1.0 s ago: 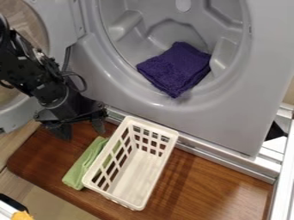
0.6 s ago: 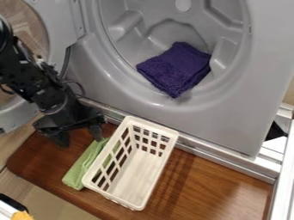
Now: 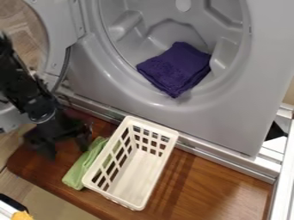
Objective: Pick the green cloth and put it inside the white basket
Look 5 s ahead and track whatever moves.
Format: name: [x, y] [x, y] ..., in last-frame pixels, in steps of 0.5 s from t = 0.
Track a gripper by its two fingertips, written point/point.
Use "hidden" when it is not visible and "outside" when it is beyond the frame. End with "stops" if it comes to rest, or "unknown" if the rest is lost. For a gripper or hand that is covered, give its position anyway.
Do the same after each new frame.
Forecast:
green cloth: [90, 163] [92, 165] [93, 168] [94, 166] [98, 152] [102, 131] [113, 104] [143, 131] [158, 154] [153, 158] [150, 159]
white plastic basket: [131, 163] [136, 165] [141, 166] [141, 166] [141, 166] [141, 166] [141, 166] [141, 166] [141, 166] [138, 166] [137, 166]
black robot gripper: [52, 159]/[85, 151] [73, 166]/[101, 159] [81, 171]/[97, 169] [84, 167]/[93, 165] [84, 146]/[93, 145] [89, 123]/[99, 122] [96, 101]/[107, 99] [128, 126]/[138, 124] [145, 150]/[154, 150] [140, 159]/[152, 159] [132, 163]/[156, 162]

